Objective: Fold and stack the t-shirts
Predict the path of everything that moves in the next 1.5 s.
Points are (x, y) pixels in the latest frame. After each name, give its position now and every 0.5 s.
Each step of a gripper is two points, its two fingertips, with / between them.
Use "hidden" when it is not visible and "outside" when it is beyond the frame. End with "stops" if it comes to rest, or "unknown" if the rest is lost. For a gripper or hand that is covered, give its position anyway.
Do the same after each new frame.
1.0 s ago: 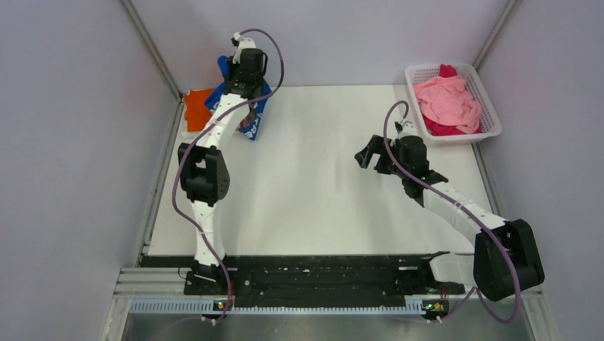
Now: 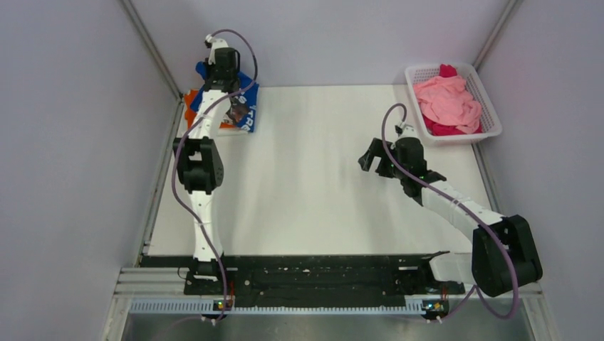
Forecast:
robot's left gripper: (207, 82)/(207, 82) (188, 91)/(188, 90) (175, 99)/(198, 92) (191, 119)/(215, 105)
robot's right gripper: (361, 159)/(384, 164) (365, 163)/(389, 169) (367, 164)/(392, 170) (378, 165)/(402, 172)

